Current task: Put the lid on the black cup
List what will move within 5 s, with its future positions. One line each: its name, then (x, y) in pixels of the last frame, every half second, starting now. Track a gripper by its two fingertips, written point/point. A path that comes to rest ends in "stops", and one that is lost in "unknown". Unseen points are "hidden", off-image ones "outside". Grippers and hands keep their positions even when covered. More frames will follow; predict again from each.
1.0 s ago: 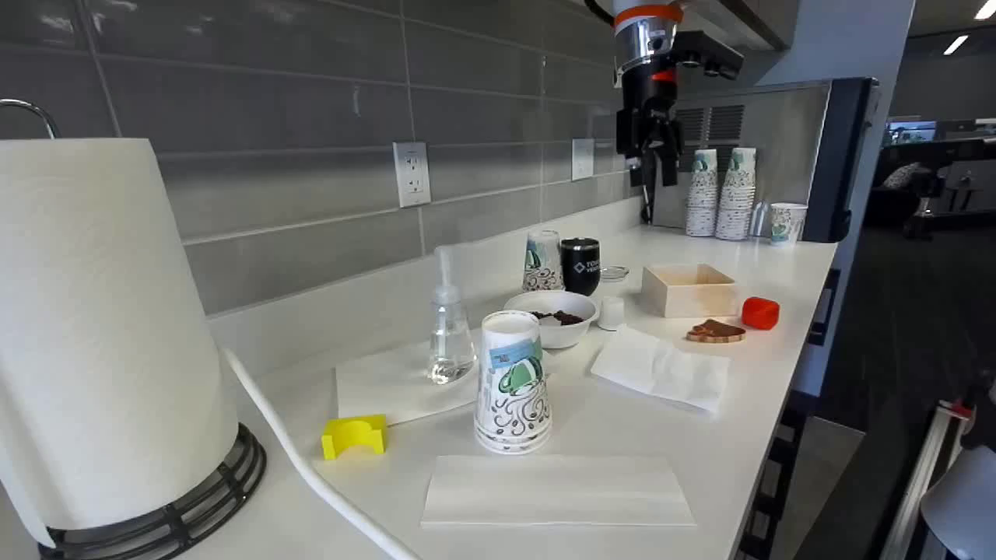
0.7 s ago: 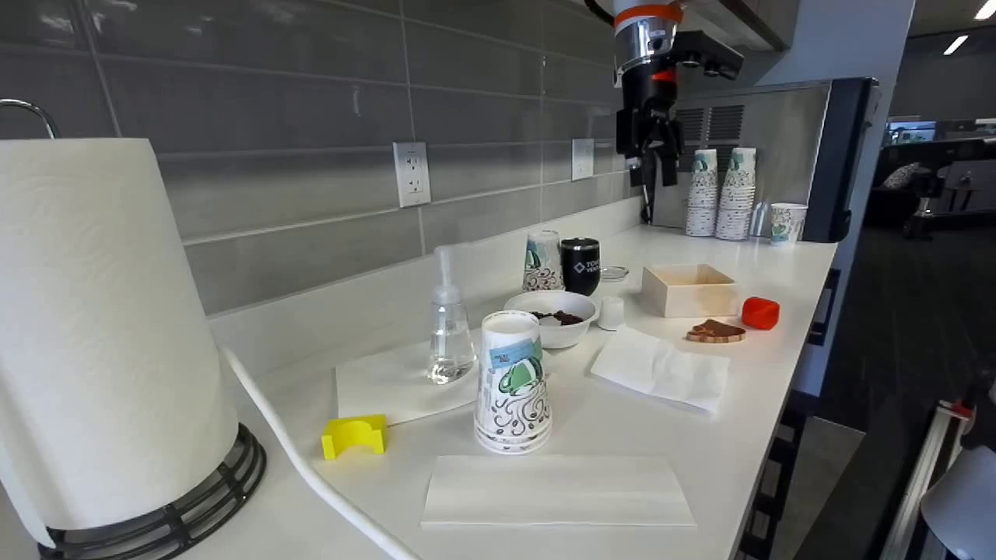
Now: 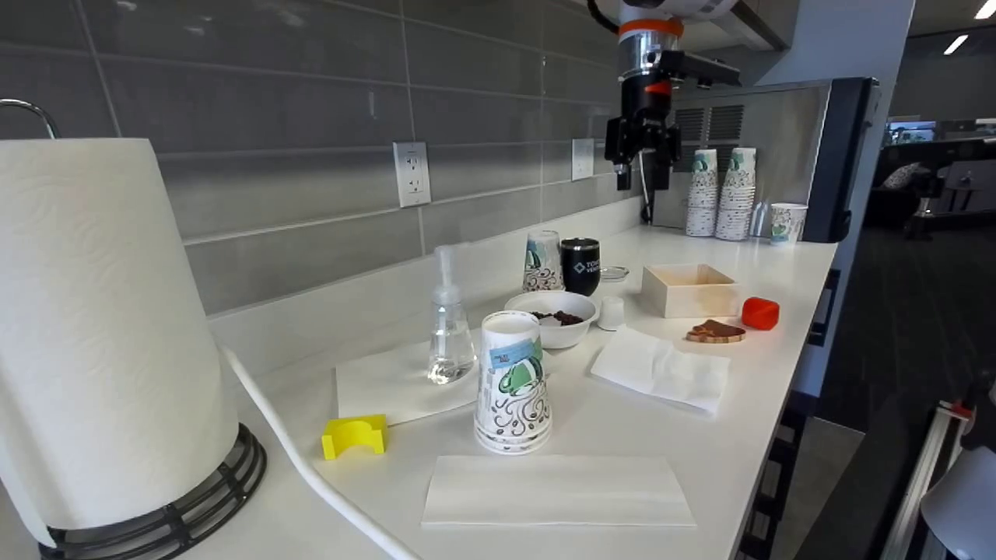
clear plastic lid: (612, 274) (612, 274) (612, 274) (612, 274) (612, 274) (612, 274) (612, 274) (612, 274) (612, 271) (608, 251) (605, 236)
gripper: (658, 191)/(623, 190) (649, 197)/(608, 196) (628, 214)/(587, 213) (628, 233)/(589, 231) (632, 253)/(594, 251) (631, 268)/(593, 266) (630, 273)/(593, 271) (630, 275)/(593, 274) (627, 273)/(593, 272) (625, 254)/(591, 251) (622, 239)/(587, 237)

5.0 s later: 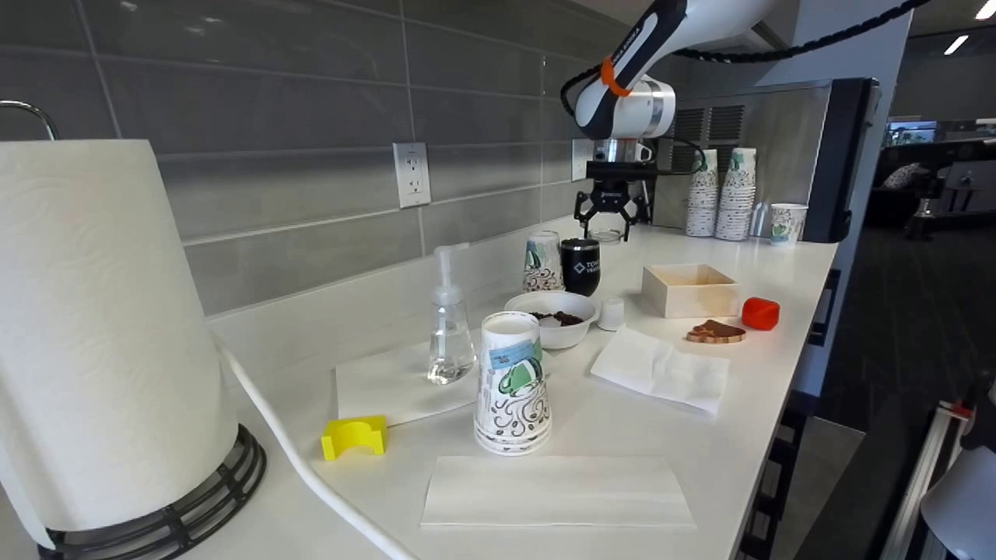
clear plastic lid: (605, 236) (606, 225) (601, 219) (587, 223) (586, 227) (585, 230) (582, 233) stops
gripper: (622, 239)/(587, 237) (625, 224)/(588, 222) (619, 222)/(580, 222) (605, 224)/(567, 226) (606, 227)/(568, 229) (604, 233)/(566, 235) (599, 234)/(562, 236) (598, 237)/(561, 240) stops

